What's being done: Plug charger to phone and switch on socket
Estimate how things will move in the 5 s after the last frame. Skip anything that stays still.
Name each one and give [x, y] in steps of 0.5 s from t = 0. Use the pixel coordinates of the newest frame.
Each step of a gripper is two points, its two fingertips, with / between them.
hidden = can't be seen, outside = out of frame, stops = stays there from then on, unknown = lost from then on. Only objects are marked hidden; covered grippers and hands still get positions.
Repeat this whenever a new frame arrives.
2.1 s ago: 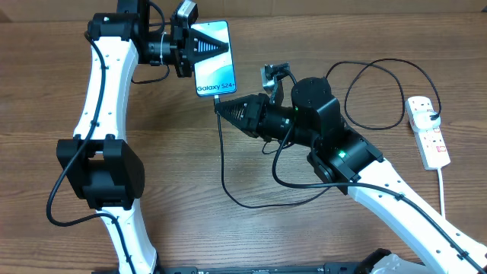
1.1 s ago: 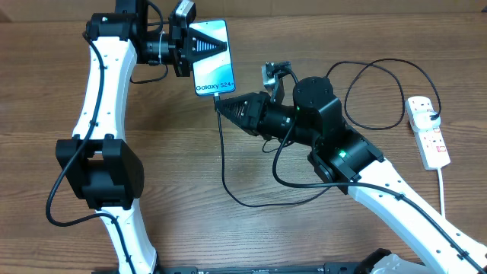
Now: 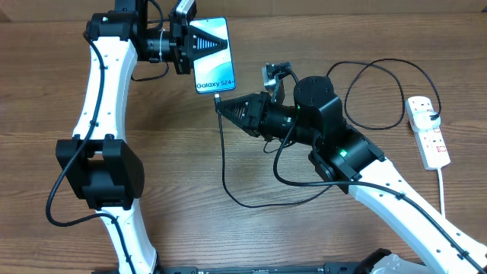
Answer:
robot's left gripper: [225, 46]/[225, 46] [225, 46]/[225, 46] [225, 46]/[225, 45] [225, 46]/[225, 46] [225, 46]/[225, 46] [227, 46]/[227, 46] [229, 47]/[229, 47] [228, 46]/[228, 46] [229, 46]/[229, 46] [230, 47]/[230, 47] [236, 49]/[236, 49]
robot's right gripper: [221, 108]/[221, 108] [221, 108]/[221, 108] [220, 108]/[220, 108] [221, 109]/[221, 109] [222, 106]/[222, 106] [223, 105]/[223, 105] [222, 105]/[222, 105] [220, 103]/[220, 103] [224, 101]/[224, 101] [224, 100]/[224, 100] [226, 88]/[235, 95]

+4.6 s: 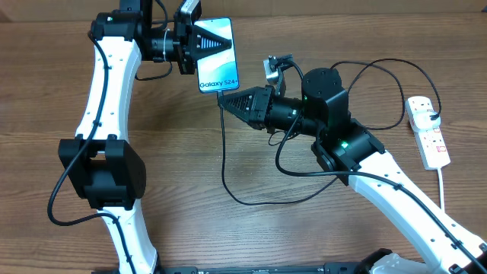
blue-screen Galaxy smartphone: [216, 55] [221, 58] [227, 61] [234, 64] [235, 66] [237, 68] [240, 69] stops
black charger cable plug: [221, 98] [224, 101] [230, 105] [235, 108] [236, 109] [238, 111] [240, 112] [241, 113] [240, 115] stops
robot's left gripper: [230, 47]/[230, 47] [236, 49]/[236, 49] [240, 53]/[240, 53] [248, 56]/[248, 56] [252, 59]/[252, 59] [252, 59]/[252, 59] [256, 62]/[256, 61] [257, 60]/[257, 60] [256, 63]/[256, 63] stops
robot's right gripper: [223, 99]/[224, 100] [228, 89]/[237, 96] [242, 109]/[249, 114] [239, 117]/[245, 120] [239, 117]/[244, 120] [239, 116]/[244, 119] [240, 114]/[242, 116] [241, 117]/[241, 117] stops

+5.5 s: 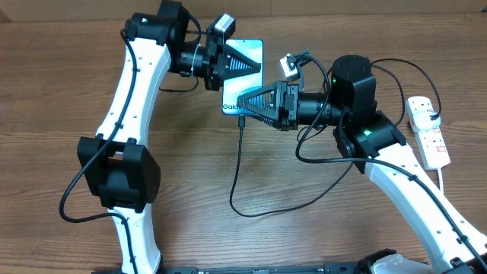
blue-screen Galaxy smartphone: [243, 77] [232, 69] [232, 78] [234, 98] [232, 113] [229, 127] [231, 130] stops
black charger cable plug: [242, 122] [233, 115] [232, 122] [231, 136] [232, 147] [232, 158] [234, 161] stops
robot's left gripper: [257, 68]/[257, 68] [244, 55]/[244, 55] [248, 78]/[248, 78] [240, 96]/[240, 96] [236, 112]/[236, 112] [230, 123]/[231, 123] [228, 123]/[233, 122] [228, 123]/[232, 122] [232, 123]/[232, 123] stops
robot's right gripper: [241, 102]/[248, 110] [243, 100]/[252, 107] [261, 108]/[278, 117] [279, 120]/[304, 131] [285, 126]/[313, 136] [286, 127]/[315, 138] [286, 128]/[315, 139] [286, 128]/[315, 139] [284, 129]/[312, 140] [247, 127]/[271, 133] [234, 129]/[252, 134]

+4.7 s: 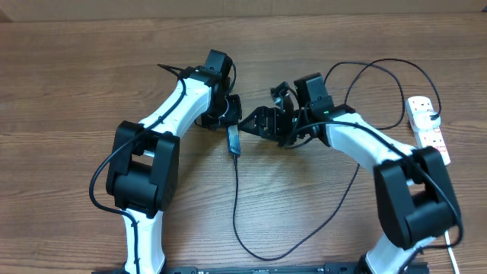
robot's left gripper: [232, 123]/[235, 123] [233, 123]/[235, 123] [234, 123]/[236, 123] [233, 124]/[235, 123] [231, 125]/[237, 124] [230, 126]/[238, 124] [228, 128]/[239, 126] [226, 130]/[240, 128] [223, 133]/[238, 130] [223, 131]/[229, 129] [190, 124]/[193, 121]
robot's right gripper: [241, 128]/[261, 134] [226, 133]/[243, 136] [220, 130]/[235, 130] [214, 133]/[231, 132] [215, 139]/[233, 139] [235, 129]/[254, 135] [250, 137]/[273, 146] [251, 137]/[274, 147] [251, 137]/[274, 147] [253, 139]/[277, 149] [257, 139]/[279, 148]

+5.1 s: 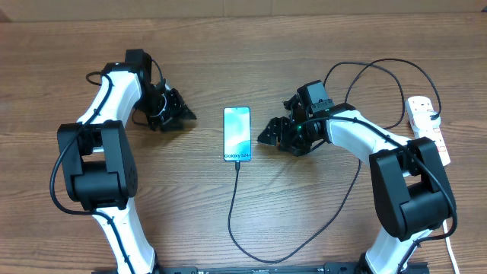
robot's left gripper: [184, 127]/[195, 119] [171, 134]/[198, 117] stops
robot's right gripper: [261, 141]/[278, 147] [281, 145]/[281, 145] [336, 126]/[350, 135] [408, 123]/[435, 155] [469, 126]/[485, 164] [459, 137]/[484, 172] [450, 136]/[479, 164] [450, 129]/[483, 151] [445, 126]/[480, 146] [442, 130]/[477, 148] [441, 130]/[476, 148]

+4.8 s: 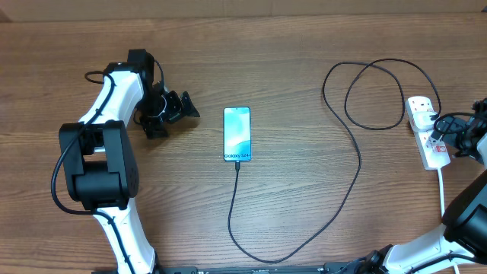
robot's right gripper: [440, 132]/[475, 149] [441, 130]/[475, 148] [440, 128]/[469, 151] [438, 129]/[466, 153] [437, 130]/[465, 153] [435, 131]/[462, 155] [435, 131]/[462, 155] [434, 132]/[461, 156] [427, 135]/[454, 159] [438, 132]/[466, 158] [448, 128]/[472, 156]

